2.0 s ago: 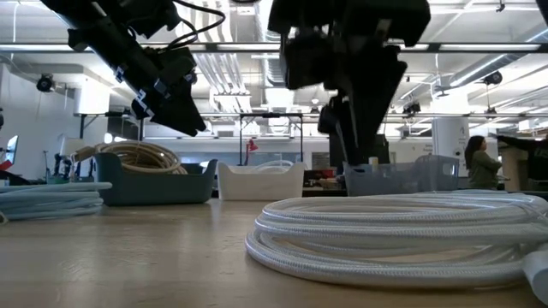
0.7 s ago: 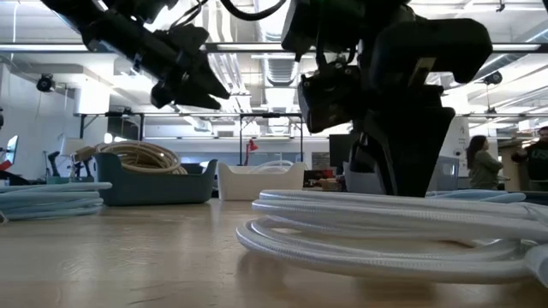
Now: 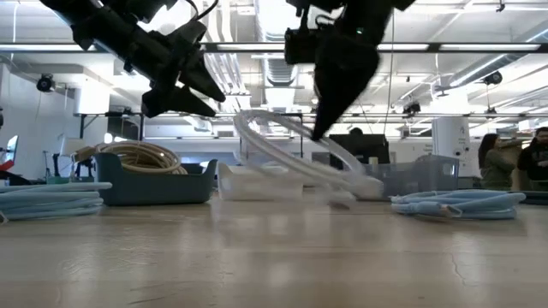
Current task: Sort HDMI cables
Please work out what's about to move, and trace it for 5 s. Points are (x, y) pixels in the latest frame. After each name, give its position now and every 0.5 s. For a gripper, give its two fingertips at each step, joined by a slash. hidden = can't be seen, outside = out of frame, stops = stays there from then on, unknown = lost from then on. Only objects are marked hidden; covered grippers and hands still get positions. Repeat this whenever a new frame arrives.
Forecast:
coiled white braided cable: (303, 157) (291, 153) (278, 149) (267, 158) (267, 169) stops
coiled light blue cable: (457, 204) (457, 204) (457, 204) (457, 204) (457, 204) (457, 204) (457, 204) (458, 205) (458, 205) (372, 154) (361, 114)
robot's left gripper: (212, 113)/(222, 101) (212, 111)/(222, 98) (212, 111)/(222, 99) (212, 111)/(222, 99) (211, 112)/(221, 100) (214, 109)/(223, 98) (221, 98)/(230, 86) stops
robot's right gripper: (314, 140)/(314, 140) (305, 87)/(305, 87) (291, 104)/(291, 104) (292, 135)/(295, 134) (287, 128)/(295, 126) (323, 104)/(329, 103) (387, 141)/(386, 140) (440, 191)/(435, 186) (435, 209)/(432, 205) (374, 151)/(375, 150) (378, 98)/(380, 96)

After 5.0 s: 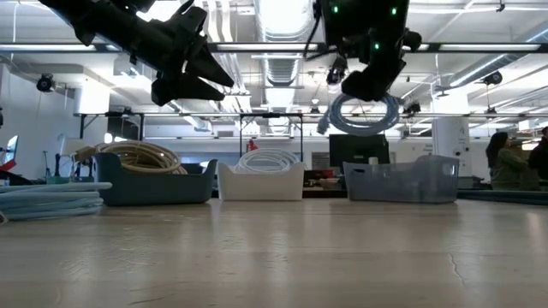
coiled light blue cable: (361, 114) (385, 135) (408, 157) (406, 172) stops
robot's left gripper: (221, 98)/(230, 86) (221, 98)/(230, 86) (221, 98)/(230, 86) (221, 98)/(230, 86) (221, 98)/(230, 86) (221, 98)/(230, 86) (221, 98)/(230, 86) (236, 64)/(243, 53) (235, 63)/(243, 53) (234, 66)/(242, 57) (230, 81)/(238, 72)
robot's right gripper: (378, 98)/(380, 96) (415, 129)/(417, 127) (423, 142)/(429, 134) (401, 135)/(409, 125) (400, 137)/(404, 132) outside/(540, 136) outside outside outside (512, 212)/(512, 212) (360, 104)/(360, 104)

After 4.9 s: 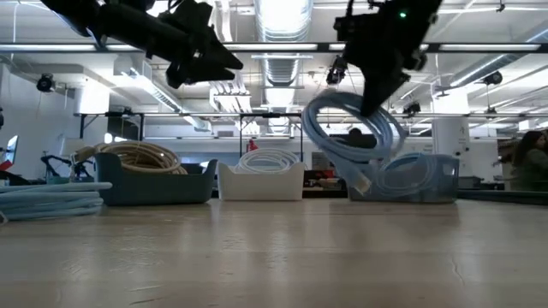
coiled light blue cable: (352, 133) (379, 127) (408, 145) (398, 126) (411, 137) (423, 157) (417, 155) (410, 157) (411, 173) stops
robot's left gripper: (231, 79)/(239, 70) (227, 88)/(235, 79) (225, 93)/(233, 84) (225, 93)/(233, 84) (223, 96)/(232, 88) (223, 96)/(232, 88) (223, 96)/(232, 88) (223, 96)/(232, 88) (223, 96)/(232, 88) (231, 87)/(237, 76) (237, 68)/(236, 50)
robot's right gripper: (365, 115)/(366, 115) (393, 105)/(393, 105) (419, 122)/(419, 121) (402, 95)/(403, 95) (427, 114)/(427, 113) (434, 142)/(435, 139) (418, 133)/(423, 126) (411, 135)/(419, 126) (427, 148)/(432, 139) (399, 138)/(405, 132) (377, 118)/(380, 114)

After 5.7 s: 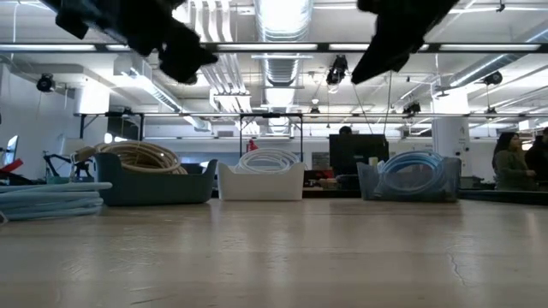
coiled light blue cable: (45, 202) (45, 202) (45, 202) (45, 204) (55, 205) (116, 201) (229, 169) (241, 157) (243, 145) (258, 131) (260, 132)
robot's left gripper: (216, 62)/(203, 43) (112, 165)/(92, 164) (115, 173)/(93, 175) (105, 199)/(82, 203) (110, 201)/(94, 204) (174, 202)/(174, 202) (247, 136)/(247, 136) (259, 118)/(259, 119) (253, 99)/(253, 100) (262, 78)/(262, 79) (262, 79)/(262, 82)
robot's right gripper: (353, 79)/(353, 83) (362, 58)/(360, 66) (358, 48)/(357, 57) (359, 49)/(357, 57) (359, 49)/(357, 57) (359, 49)/(357, 57) (325, 59)/(326, 67) (285, 105)/(289, 110) (270, 103)/(276, 108) (274, 110)/(278, 114) (276, 111)/(277, 112)

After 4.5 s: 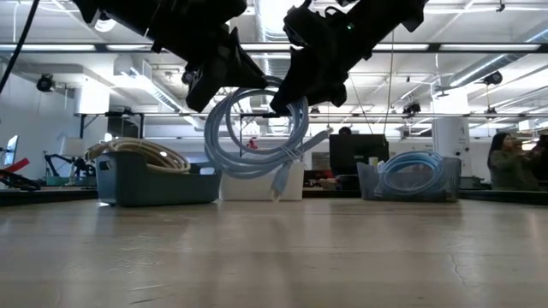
coiled light blue cable: (258, 131) (260, 132) (305, 120) (361, 113) (397, 130) (407, 145) (410, 144) (413, 146) (413, 151) stops
robot's left gripper: (262, 78)/(262, 79) (262, 79)/(262, 82) (259, 77)/(262, 87) (258, 79)/(262, 88) (258, 81)/(262, 90) (258, 83)/(262, 92) (258, 84)/(262, 92) (258, 84)/(262, 92) (258, 84)/(262, 92) (251, 78)/(257, 87) (214, 25)/(221, 25)
robot's right gripper: (274, 110)/(278, 114) (276, 111)/(277, 112) (307, 105)/(308, 105) (363, 82)/(364, 82) (412, 113)/(413, 113) (406, 127)/(407, 127) (404, 110)/(405, 110) (421, 134)/(422, 133) (420, 136)/(426, 134) (405, 105)/(413, 102) (382, 60)/(386, 63)

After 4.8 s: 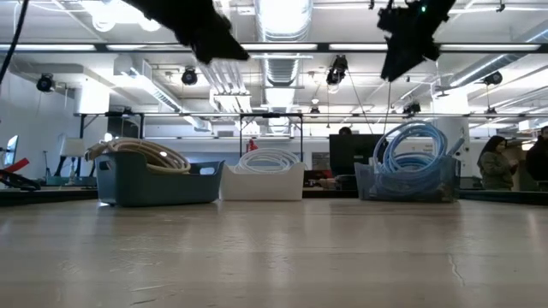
robot's left gripper: (236, 50)/(243, 56) (180, 32)/(185, 29) (161, 46)/(164, 38) (143, 61)/(144, 52) (135, 76)/(136, 68) (134, 83)/(129, 79) stops
robot's right gripper: (384, 81)/(390, 83) (391, 28)/(390, 35) (426, 31)/(418, 40) (446, 20)/(436, 31) (435, 43)/(426, 51) (432, 62)/(424, 68) stops

